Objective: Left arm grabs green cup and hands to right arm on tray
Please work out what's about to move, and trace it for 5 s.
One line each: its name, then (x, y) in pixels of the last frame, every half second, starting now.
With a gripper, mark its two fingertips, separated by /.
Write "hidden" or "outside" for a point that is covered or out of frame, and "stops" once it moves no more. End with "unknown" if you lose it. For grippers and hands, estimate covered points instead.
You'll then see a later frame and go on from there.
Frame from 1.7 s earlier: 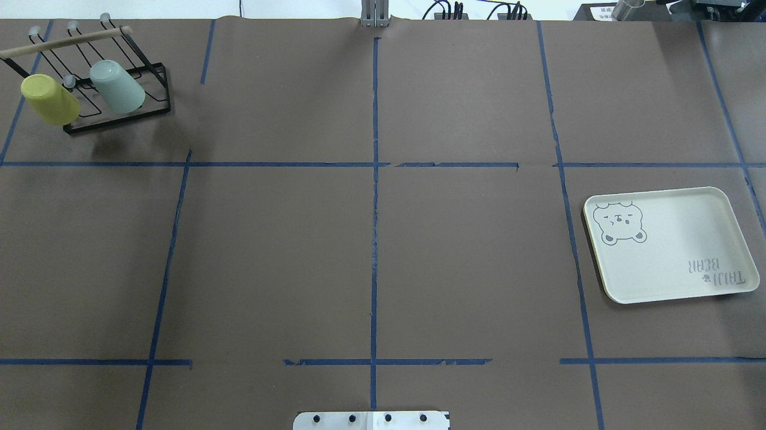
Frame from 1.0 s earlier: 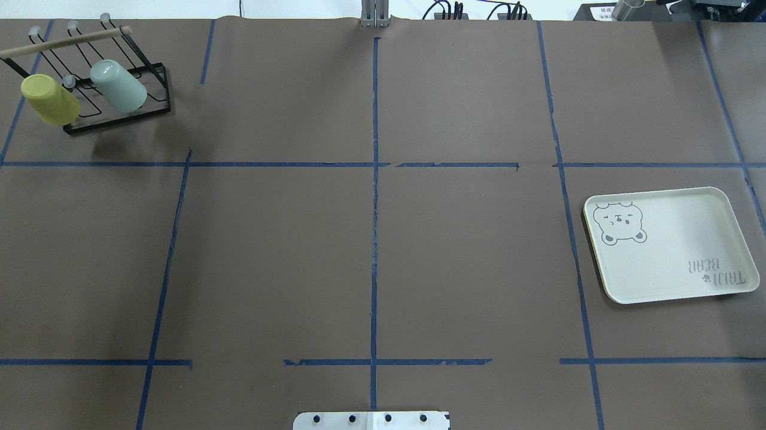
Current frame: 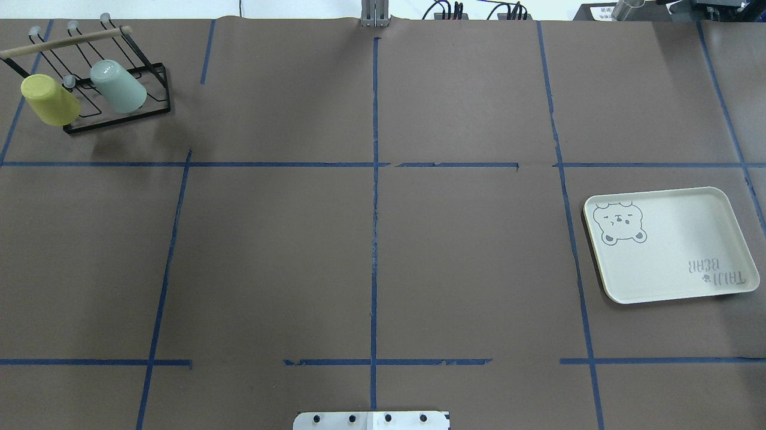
robot's left gripper: outside (23, 75)/(76, 74) (54, 63)/(107, 61) (74, 59)/(123, 57) (81, 66)/(128, 64) (87, 73)/(133, 71) (91, 79)/(137, 77) (93, 79)/(138, 77) (103, 75)/(136, 74) (100, 73)/(134, 72) (96, 67)/(131, 69)

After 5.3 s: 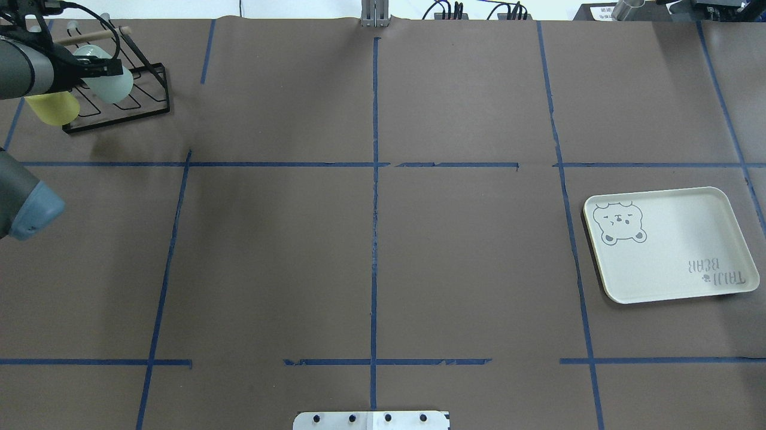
pale green cup: (103, 73) (80, 60) (88, 55) (177, 109) (235, 141) (290, 171) (329, 192) (344, 200) (358, 208) (369, 214) (372, 215)
robot's left gripper: (81, 63)/(116, 65) (51, 44)/(89, 47) (69, 48)/(106, 43) (159, 104)/(187, 90) (225, 142)/(245, 122) (287, 177)/(303, 154) (323, 190)/(336, 162) (345, 201)/(353, 170) (354, 215)/(362, 185) (359, 216)/(368, 186) (361, 217)/(370, 187)
robot's right gripper: outside outside outside outside (707, 177)/(735, 188) (661, 162)/(678, 181) (611, 165)/(613, 190) (554, 194)/(543, 220) (499, 200)/(486, 231) (444, 192)/(440, 227) (418, 190)/(418, 225)

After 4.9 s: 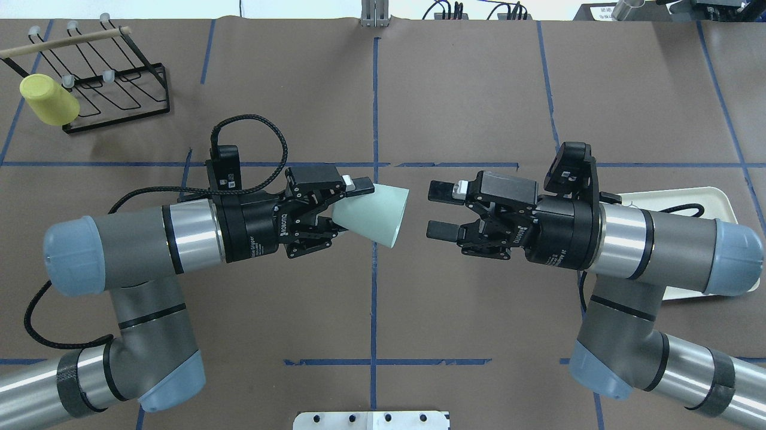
pale green cup: (371, 214) (375, 219) (377, 222) (377, 222) (377, 222) (377, 222) (377, 221) (374, 220) (373, 218) (390, 221) (425, 219)
robot's left gripper: (361, 217)/(369, 187) (365, 222)/(374, 192) (367, 224)/(376, 194) (367, 225)/(376, 195) (367, 225)/(376, 195) (366, 224)/(375, 194) (363, 227)/(373, 193) (359, 230)/(371, 190) (353, 218)/(364, 177) (342, 197)/(352, 154) (307, 158)/(321, 117)
robot's right gripper: (421, 190)/(421, 226) (400, 185)/(403, 220) (390, 177)/(395, 214) (378, 174)/(384, 210) (372, 180)/(376, 206) (371, 188)/(373, 199) (372, 192)/(373, 200) (372, 195)/(373, 200) (374, 199)/(374, 200) (386, 202)/(386, 204) (420, 202)/(420, 204)

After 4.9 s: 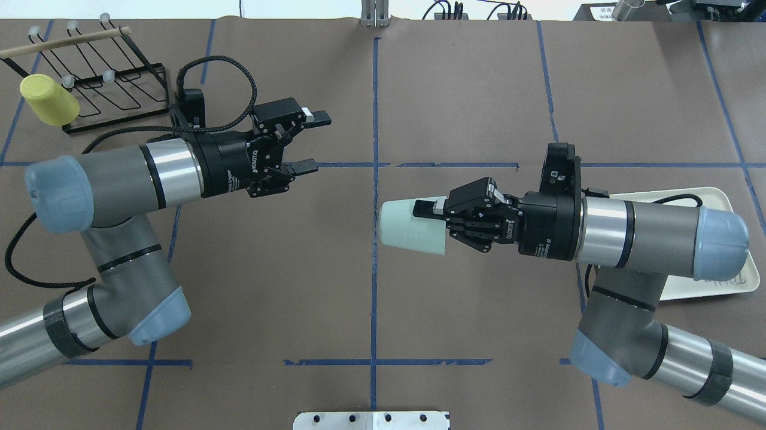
pale green cup: (414, 226) (472, 191) (547, 166) (655, 161) (733, 170) (763, 180) (735, 200) (706, 215) (691, 221) (681, 226) (681, 226)
robot's left gripper: (315, 163)/(327, 120) (244, 136)/(274, 106) (119, 123)/(161, 112) outside/(35, 149) outside outside outside outside outside outside outside
robot's right gripper: (414, 208)/(414, 209) (473, 166)/(473, 167) (533, 150)/(535, 151) (632, 153)/(633, 153) (728, 164)/(729, 164) (749, 185)/(751, 184) (707, 208)/(709, 207) (678, 221)/(679, 221) (663, 226)/(665, 226) (650, 222)/(683, 219) (729, 204)/outside

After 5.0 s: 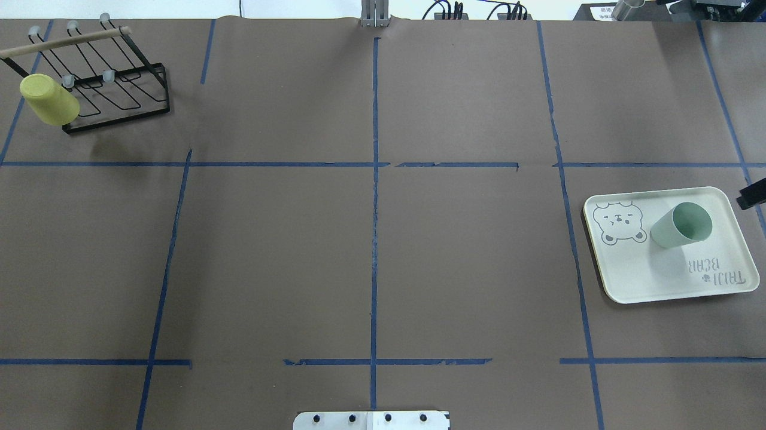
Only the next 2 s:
robot's right gripper: (742, 206)/outside outside outside outside outside

